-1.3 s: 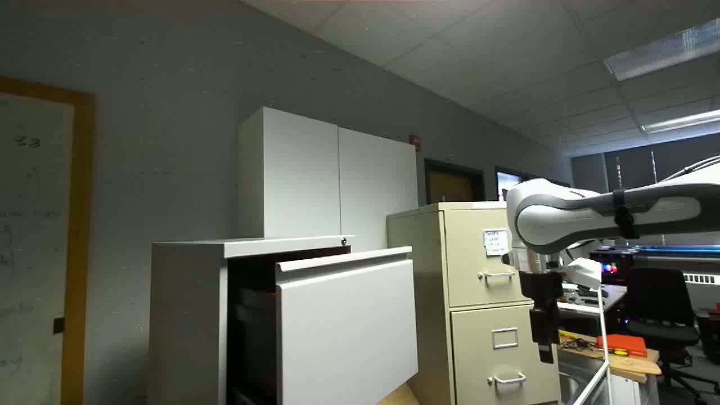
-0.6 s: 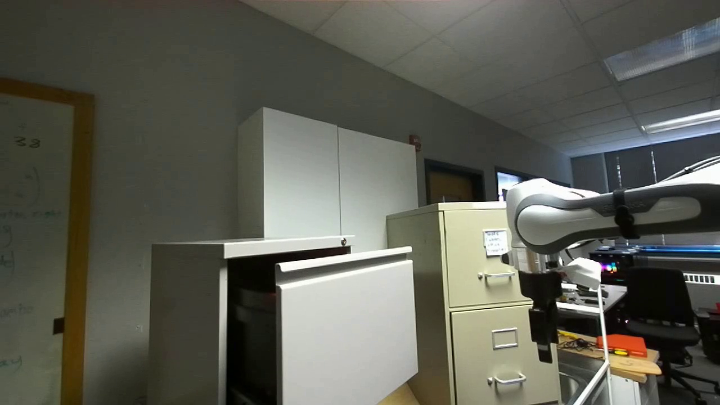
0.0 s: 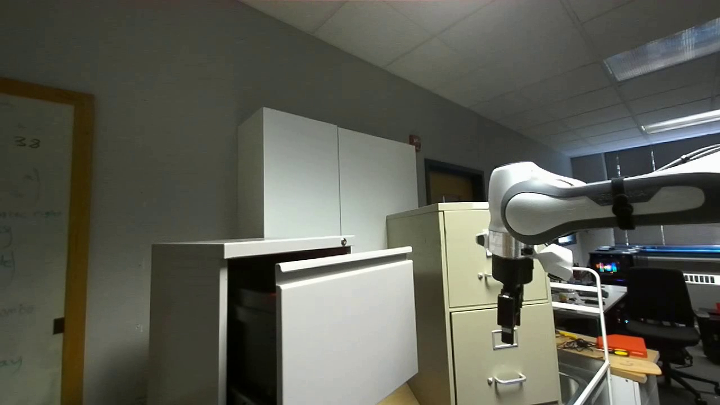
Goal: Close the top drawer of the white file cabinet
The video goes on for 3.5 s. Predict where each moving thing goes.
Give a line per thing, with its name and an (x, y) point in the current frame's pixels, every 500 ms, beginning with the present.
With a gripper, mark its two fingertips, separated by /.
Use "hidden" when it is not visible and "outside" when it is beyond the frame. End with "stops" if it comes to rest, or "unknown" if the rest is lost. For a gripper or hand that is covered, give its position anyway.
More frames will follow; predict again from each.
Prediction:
white file cabinet drawer: (331, 327) (331, 327) (331, 327) (329, 327) (318, 327) (306, 326) (294, 325) (288, 324)
gripper: (516, 324)/(509, 342) (467, 297)/(460, 302) (414, 273)/(413, 273) (390, 262)/(389, 262) (381, 262)/(380, 261) (363, 261)/(362, 260) (348, 259)/(348, 259) (344, 259)/(344, 259)

